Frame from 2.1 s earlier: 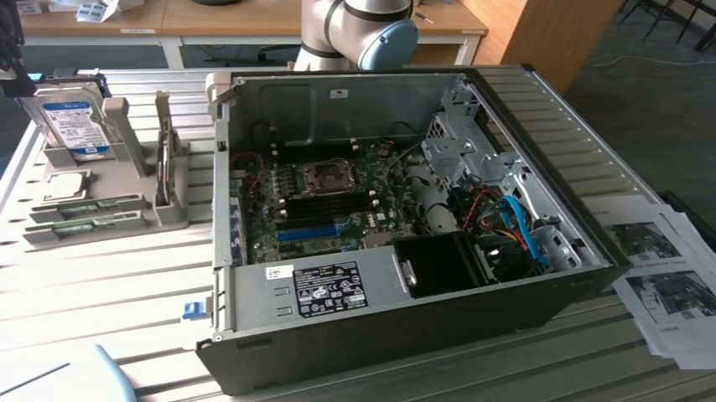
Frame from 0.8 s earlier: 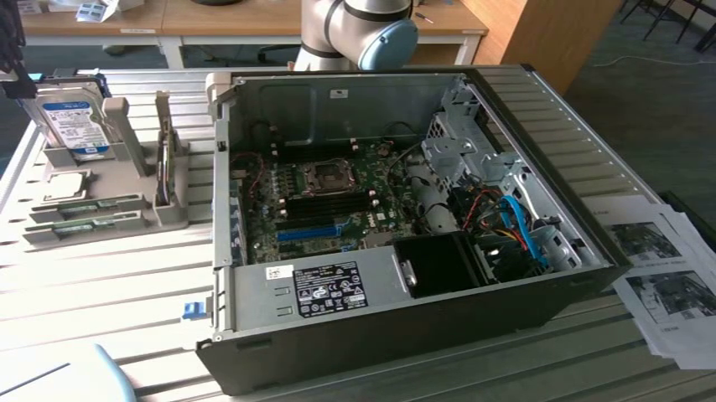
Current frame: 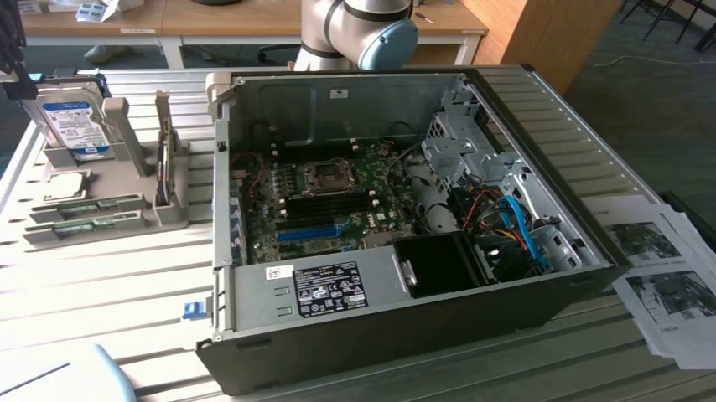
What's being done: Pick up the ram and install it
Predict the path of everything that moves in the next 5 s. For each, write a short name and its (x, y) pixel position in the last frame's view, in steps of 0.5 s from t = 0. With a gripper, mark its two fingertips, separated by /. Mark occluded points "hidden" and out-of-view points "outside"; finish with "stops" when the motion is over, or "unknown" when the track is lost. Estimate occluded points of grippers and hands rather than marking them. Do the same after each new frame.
black robot gripper: (22, 99)/(25, 96) (24, 102)/(27, 99) (26, 105)/(29, 102) (28, 109)/(31, 105) (30, 112)/(33, 108) (33, 115)/(35, 112) (35, 119)/(38, 115) (38, 122)/(40, 119) (40, 126)/(42, 123) (42, 130)/(44, 127) (45, 134)/(47, 130)

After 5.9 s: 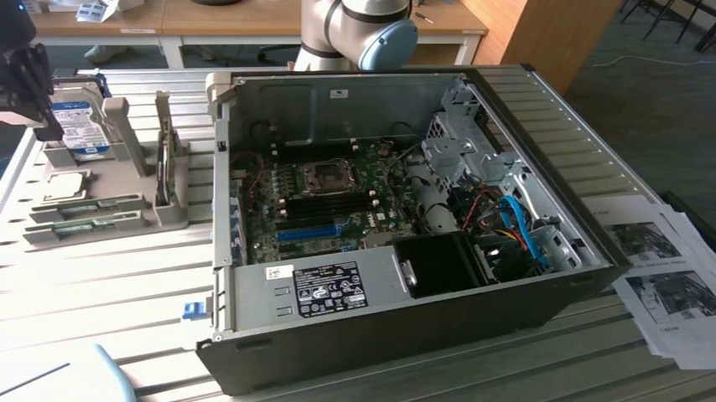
black robot gripper: (49, 141)/(51, 137) (52, 145)/(55, 142) (55, 150)/(58, 145) (56, 153)/(60, 146) (56, 154)/(61, 147) (57, 155)/(62, 148) stops

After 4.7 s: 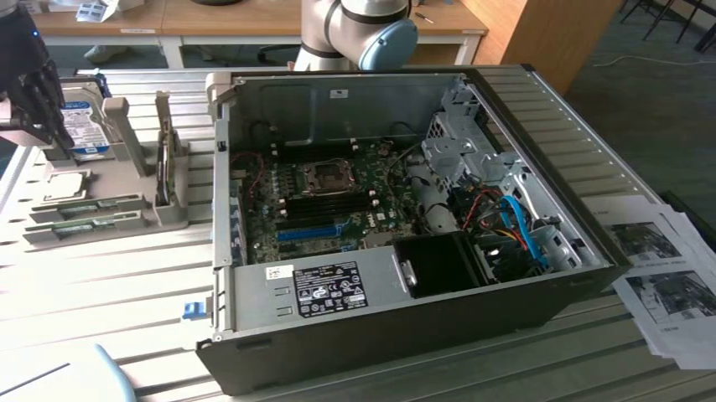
black robot gripper: (56, 160)/(64, 146) (55, 162)/(63, 148) (55, 163)/(63, 150) (54, 166)/(62, 152) (53, 168)/(61, 155) (52, 171)/(60, 157) (51, 173)/(59, 160) (50, 176)/(58, 163) stops

